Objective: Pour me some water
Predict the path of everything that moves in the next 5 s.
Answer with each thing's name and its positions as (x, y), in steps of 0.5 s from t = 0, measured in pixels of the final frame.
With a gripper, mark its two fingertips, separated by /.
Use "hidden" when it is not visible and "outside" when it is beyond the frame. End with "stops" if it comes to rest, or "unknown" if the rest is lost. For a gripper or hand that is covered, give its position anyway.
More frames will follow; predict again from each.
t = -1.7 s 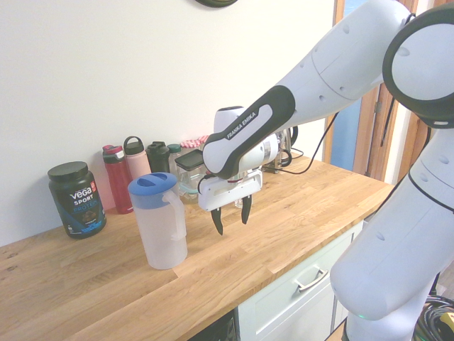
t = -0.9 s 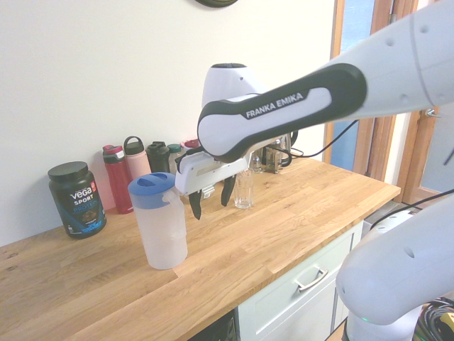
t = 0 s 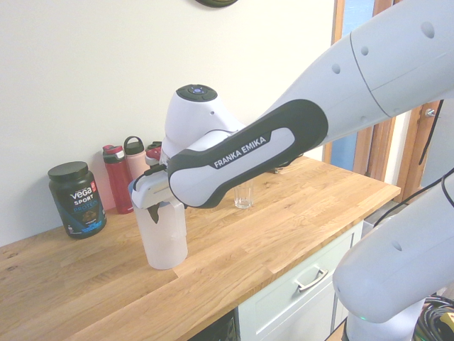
clear plastic pitcher with blue lid: (160, 220) (160, 220) (160, 220) (163, 214) (182, 208) (238, 201) (276, 195) (282, 184) (292, 170) (302, 160) (293, 163)
robot gripper: (156, 224)/(185, 209) (159, 224)/(183, 210) (166, 222)/(175, 216) (174, 213)/(179, 208) (197, 200)/(202, 196) (260, 184)/(263, 180) (301, 178)/(297, 175) (305, 169)/(302, 166) (314, 156)/(311, 153) (323, 146)/(320, 143) (312, 148)/(309, 145)

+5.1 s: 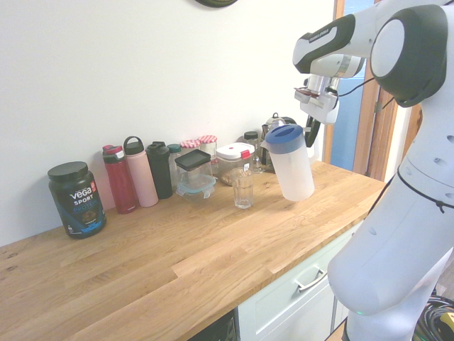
clear plastic pitcher with blue lid: (291, 162) (283, 166) (277, 161) (275, 160) (272, 158) (271, 158) (276, 161) (281, 165) (258, 171) (211, 179) (180, 191)
robot gripper: (309, 148)/(306, 145) (298, 151)/(295, 148) (290, 147)/(287, 144) (288, 148)/(285, 145) (286, 149)/(283, 146) (285, 149)/(282, 146) (293, 149)/(290, 146) (301, 149)/(297, 146) (280, 157)/(278, 153) (234, 170)/(236, 167) (200, 187)/(203, 184)

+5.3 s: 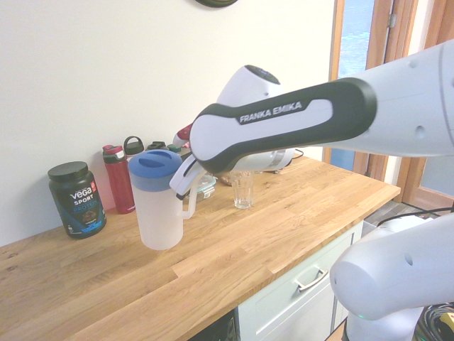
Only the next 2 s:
clear plastic pitcher with blue lid: (160, 199) (159, 216) stops
robot gripper: (178, 199)/(182, 195) (175, 216)/(179, 211) (174, 218)/(181, 212) (174, 220)/(184, 211) (173, 221)/(187, 211)

